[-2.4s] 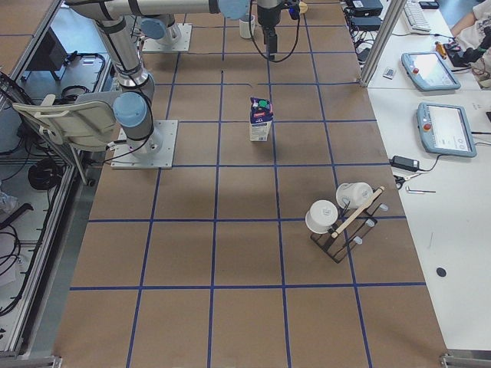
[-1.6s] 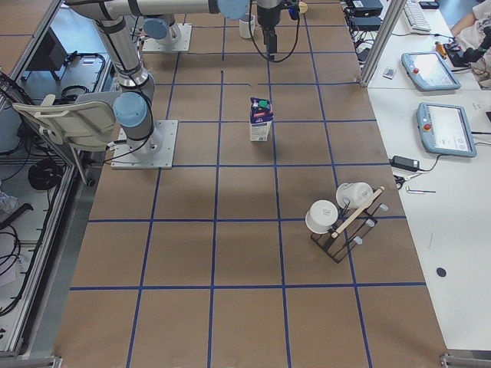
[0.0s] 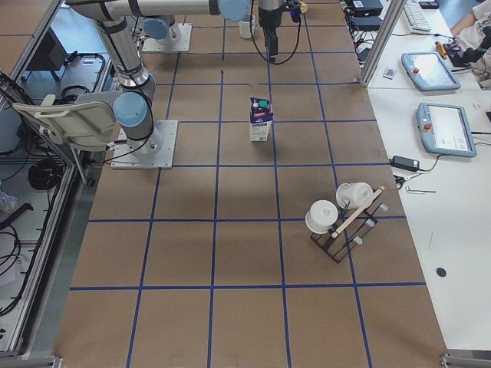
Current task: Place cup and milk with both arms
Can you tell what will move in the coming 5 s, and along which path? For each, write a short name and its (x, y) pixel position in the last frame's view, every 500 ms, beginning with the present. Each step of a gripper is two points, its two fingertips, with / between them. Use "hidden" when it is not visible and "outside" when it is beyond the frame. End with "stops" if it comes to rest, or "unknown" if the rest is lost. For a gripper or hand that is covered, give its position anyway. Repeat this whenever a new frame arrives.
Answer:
blue and white milk carton: (261, 120) (261, 120) (261, 120) (261, 119) (263, 117) (267, 110) (271, 97) (270, 90) (270, 83) (266, 79) (260, 76)
white cup: (246, 28) (247, 27) (247, 25) (247, 25) hidden hidden hidden hidden (237, 61) (230, 67) (222, 74)
left gripper: outside outside outside (250, 16)/(253, 16) (249, 22)/(252, 22) (247, 31)/(251, 31) (245, 42)/(249, 42) (243, 48)/(247, 49) (241, 55)/(244, 56) (234, 61)/(239, 64) (226, 67)/(233, 70)
right gripper: (273, 62)/(272, 56) (270, 80)/(269, 74) (267, 98)/(266, 92) (265, 113)/(264, 106) (267, 109)/(266, 104) (272, 100)/(271, 95) (277, 87)/(276, 82) (276, 80)/(275, 75) (275, 73)/(274, 68) (270, 68)/(270, 64) (264, 65)/(264, 60)

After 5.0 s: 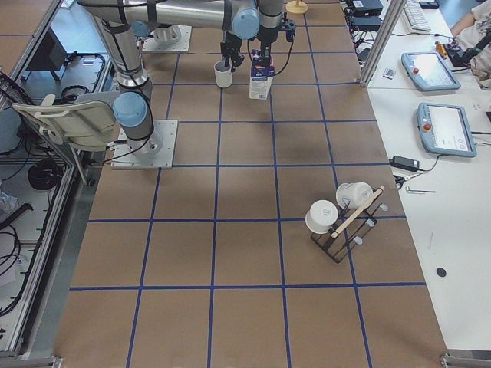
blue and white milk carton: (261, 76) (248, 75) (236, 73) (229, 74) (229, 77) stops
left gripper: (226, 67)/(233, 71) (226, 64)/(233, 67) (226, 60)/(233, 63) (226, 53)/(233, 55) (226, 40)/(233, 42) outside outside outside outside outside outside
right gripper: (265, 65)/(265, 61) (253, 64)/(253, 59) (241, 63)/(241, 58) (233, 64)/(233, 59) (231, 67)/(231, 62) (231, 68)/(231, 63) (231, 69)/(231, 62) (248, 65)/(248, 58) (271, 59)/(271, 52) (285, 54)/(284, 48) (286, 51)/(285, 44)

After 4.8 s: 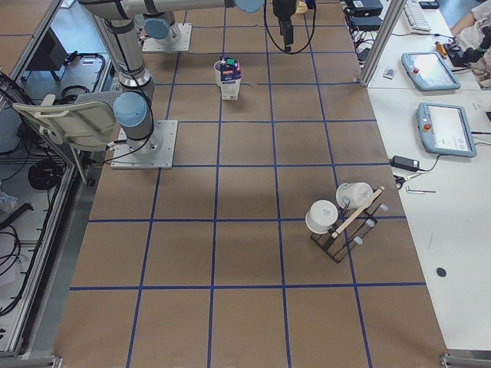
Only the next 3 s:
right gripper: (288, 51)/(288, 45) (283, 49)/(282, 43) (277, 47)/(276, 41) (272, 47)/(271, 41) stops

